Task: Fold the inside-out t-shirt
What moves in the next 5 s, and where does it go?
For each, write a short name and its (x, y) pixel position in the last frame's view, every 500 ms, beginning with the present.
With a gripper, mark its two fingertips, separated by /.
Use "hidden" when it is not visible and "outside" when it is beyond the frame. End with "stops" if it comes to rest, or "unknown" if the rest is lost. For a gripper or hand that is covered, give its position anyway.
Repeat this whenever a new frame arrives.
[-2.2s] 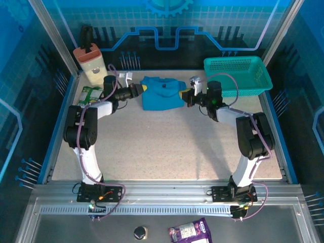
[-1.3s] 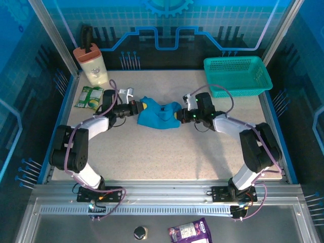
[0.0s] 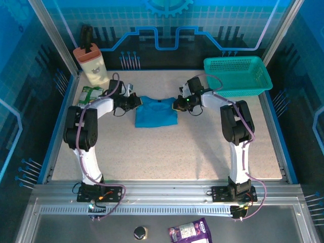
blue t-shirt: (156, 112) (155, 116) (153, 119) (153, 120) (154, 120) (155, 121) (165, 119) (178, 115) (177, 118) (171, 127) (170, 127)
robot's left gripper: (141, 104)/(141, 103) (136, 114)/(136, 113) (133, 115)/(135, 114) (130, 113)/(133, 111) (150, 129)/(150, 129) (155, 132)/(156, 132) (138, 113)/(139, 111) (141, 118)/(144, 116) (142, 117)/(145, 115) (145, 120)/(149, 117) (151, 136)/(158, 134)
robot's right gripper: (173, 109)/(173, 109) (170, 112)/(170, 112) (172, 108)/(177, 109) (157, 115)/(161, 117) (158, 121)/(162, 123) (159, 120)/(163, 122) (156, 134)/(160, 135) (182, 125)/(187, 125) (163, 118)/(168, 118) (159, 137)/(164, 136) (174, 129)/(180, 130)

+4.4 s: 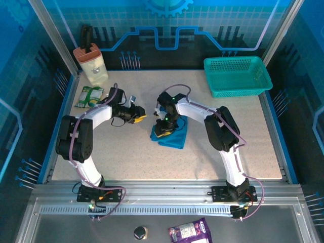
blue t-shirt: (171, 127) (170, 127) (170, 128) (172, 127) (175, 128) (174, 131) (173, 134) (173, 134) (175, 135) (176, 136) (178, 137)
robot's left gripper: (143, 118)/(146, 116) (152, 132)/(158, 129) (153, 138)/(160, 136) (162, 134)/(162, 134) (170, 129)/(170, 129) (165, 142)/(167, 140) (150, 133)/(155, 129) (175, 142)/(177, 141) (165, 144)/(167, 144) (149, 135)/(155, 134) (155, 139)/(159, 139)
robot's right gripper: (158, 136)/(163, 135) (172, 128)/(177, 128) (179, 137)/(185, 137) (180, 140)/(184, 141) (185, 136)/(191, 138) (186, 143)/(189, 144) (180, 130)/(185, 131) (171, 119)/(174, 120) (187, 127)/(190, 129) (188, 131)/(192, 133) (190, 128)/(194, 131)

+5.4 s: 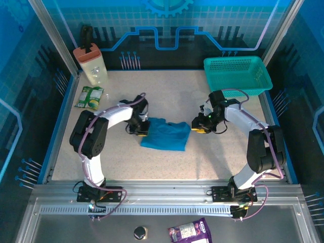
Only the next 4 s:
blue t-shirt: (166, 135) (132, 126) (110, 123) (102, 122) (92, 122) (91, 122) stops
robot's left gripper: (144, 135)/(145, 135) (111, 129)/(112, 129) (89, 126)/(90, 125) (78, 119)/(80, 119) (68, 122)/(71, 121) (70, 109)/(86, 103) (101, 122)/(117, 118) (108, 117)/(123, 117) (109, 113)/(125, 115)
robot's right gripper: (192, 129)/(196, 131) (194, 127)/(199, 129) (195, 124)/(199, 126) (196, 124)/(200, 126) (196, 123)/(200, 125) (203, 118)/(218, 123) (213, 116)/(230, 119) (211, 116)/(228, 115) (211, 114)/(228, 112)

